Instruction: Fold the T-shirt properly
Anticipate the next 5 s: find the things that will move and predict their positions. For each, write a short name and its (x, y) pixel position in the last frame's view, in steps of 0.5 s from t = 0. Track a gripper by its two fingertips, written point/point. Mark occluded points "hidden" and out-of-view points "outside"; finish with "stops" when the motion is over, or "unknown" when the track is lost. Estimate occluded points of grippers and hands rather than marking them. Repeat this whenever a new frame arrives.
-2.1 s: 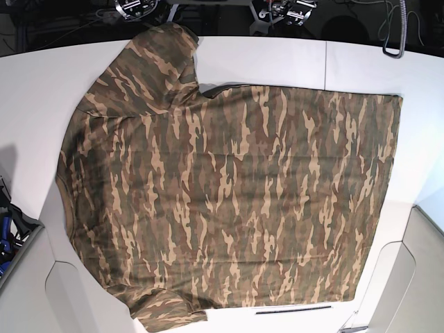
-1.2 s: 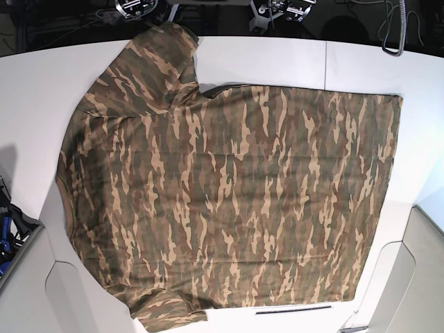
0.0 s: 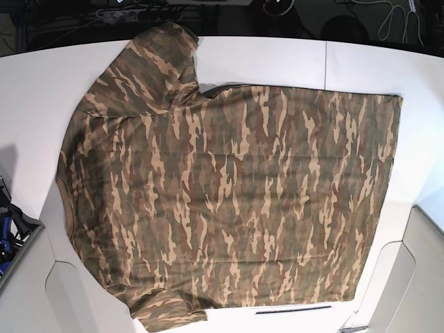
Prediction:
robot's left gripper: outside outside outside (304, 14)/(298, 10) (308, 20)/(293, 11) (331, 38)/(310, 28) (367, 87)/(342, 76) (405, 119)/(383, 116) (403, 117)/(385, 117) (391, 109)/(376, 108) (382, 110)/(380, 110)
robot's right gripper: outside outside outside (133, 34)/(133, 34) (95, 69)/(77, 73) (108, 58)/(90, 61) (135, 65)/(118, 67) (136, 65)/(118, 67) (136, 65)/(118, 67) (136, 65)/(118, 67) (127, 64)/(126, 64)

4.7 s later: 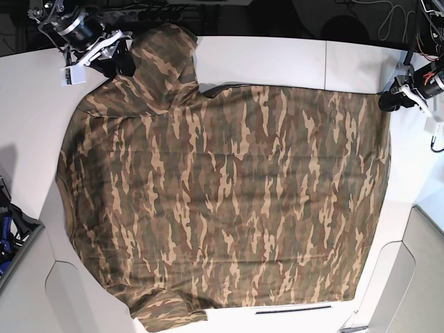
camouflage T-shirt: (216, 188) (215, 189) (214, 193) (214, 212) (214, 232) (214, 238) stops
robot's left gripper: (384, 106)/(379, 106) (382, 111)/(380, 111) (383, 136)/(382, 136) (392, 172)/(391, 172) (383, 199)/(381, 199) (378, 203)/(376, 203) (384, 200)/(368, 199) (404, 194)/(391, 196) (411, 172)/(393, 178) (394, 181)/(377, 190) (373, 187)/(372, 187)
robot's right gripper: (132, 65)/(120, 66) (128, 65)/(128, 65) (115, 102)/(115, 102) (100, 168)/(99, 168) (100, 213)/(99, 213) (101, 239)/(100, 239) (109, 240)/(93, 236) (56, 239)/(43, 232) (55, 181)/(39, 169) (76, 187)/(61, 175) (92, 192)/(91, 191)

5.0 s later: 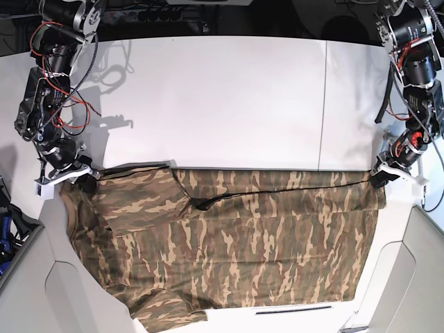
camouflage T-shirt: (214, 238) (211, 216) (214, 183) (211, 167) (209, 157) (219, 151) (228, 148) stops
robot's left gripper: (373, 187)/(372, 187) (388, 178)/(387, 178) (399, 136)/(397, 136) (397, 110)/(395, 109) (396, 100)/(391, 99) (426, 109)/(419, 108) (432, 108)/(413, 107) outside/(436, 108) outside/(432, 155) (412, 186)/(393, 188) (399, 194)/(380, 198)
robot's right gripper: (92, 192)/(91, 191) (76, 167)/(75, 167) (76, 126)/(75, 126) (62, 112)/(61, 112) (63, 97)/(62, 97) (25, 111)/(15, 106) (10, 179)/outside (51, 201)/(39, 196) (59, 211)/(49, 204) (61, 206)/(51, 199) (76, 202)/(62, 194)

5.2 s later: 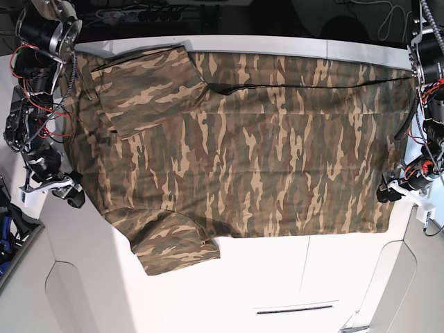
camouflage T-shirt: (228, 147) (228, 147) (228, 147) (229, 147) (228, 143) (227, 133) (223, 120) (222, 114) (222, 114) (222, 114) (223, 110)
robot's left gripper: (396, 196)/(377, 201) (383, 201)/(365, 206) (375, 201)/(367, 203) (368, 202)/(367, 202) (386, 197)/(385, 197) (377, 185)/(376, 185) (390, 154)/(389, 154) (386, 134)/(385, 134) stops
robot's right gripper: (82, 203)/(68, 195) (107, 210)/(93, 202) (110, 203)/(110, 202) (118, 202)/(117, 202) (102, 201)/(101, 201) (92, 177)/(91, 177) (81, 144)/(80, 144) (80, 142)/(68, 141) (83, 199)/(70, 196) (152, 194)/(133, 192) (161, 184)/(160, 184)

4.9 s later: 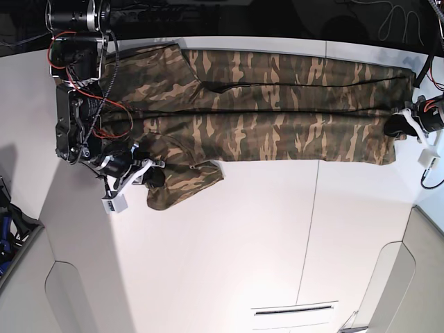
camouflage T-shirt: (223, 112) (223, 105) (224, 100) (225, 95) (225, 93) (225, 93) (225, 93) (225, 93) (225, 94) (223, 97) (214, 100)
robot's left gripper: (385, 135)/(384, 134) (395, 136)/(394, 135) (405, 117)/(404, 116) (396, 100)/(387, 95) (435, 113)/(421, 110) (415, 103)/(397, 98) (412, 97)/(392, 91) (422, 98)/(401, 96) (406, 96)/(390, 97) (389, 97)/(387, 97) (401, 144)/(399, 144)
robot's right gripper: (160, 184)/(159, 184) (130, 170)/(129, 170) (109, 118)/(108, 119) (107, 105)/(91, 106) (59, 133)/(44, 131) (109, 125)/(109, 125) (122, 105)/(122, 105) (122, 105)/(122, 105) (123, 106)/(122, 106) (123, 108)/(123, 108) (107, 121)/(97, 120)

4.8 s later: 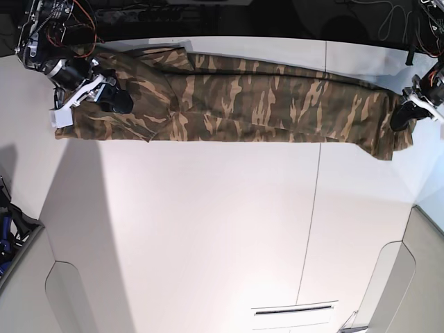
camouflage T-shirt: (222, 100) (203, 101) (192, 102) (188, 101) (184, 100) (148, 111) (115, 138) (139, 148) (156, 140) (173, 132) (181, 133)
robot's left gripper: (395, 129)/(393, 129) (371, 151)/(369, 150) (265, 126)/(262, 123) (218, 124)/(200, 105) (222, 120)/(203, 102) (263, 137)/(243, 122) (266, 118)/(247, 104) (266, 101)/(249, 92) (282, 107)/(264, 98) (213, 95)/(213, 94) (181, 99)/(180, 98)
robot's right gripper: (127, 111)/(117, 110) (81, 127)/(71, 125) (61, 122)/(49, 119) (70, 102)/(56, 97) (119, 100)/(107, 98) (60, 109)/(58, 108) (30, 169)/(28, 169) (151, 162)/(141, 165) (246, 120)/(227, 139) (151, 216)/(151, 216) (158, 186)/(158, 186)

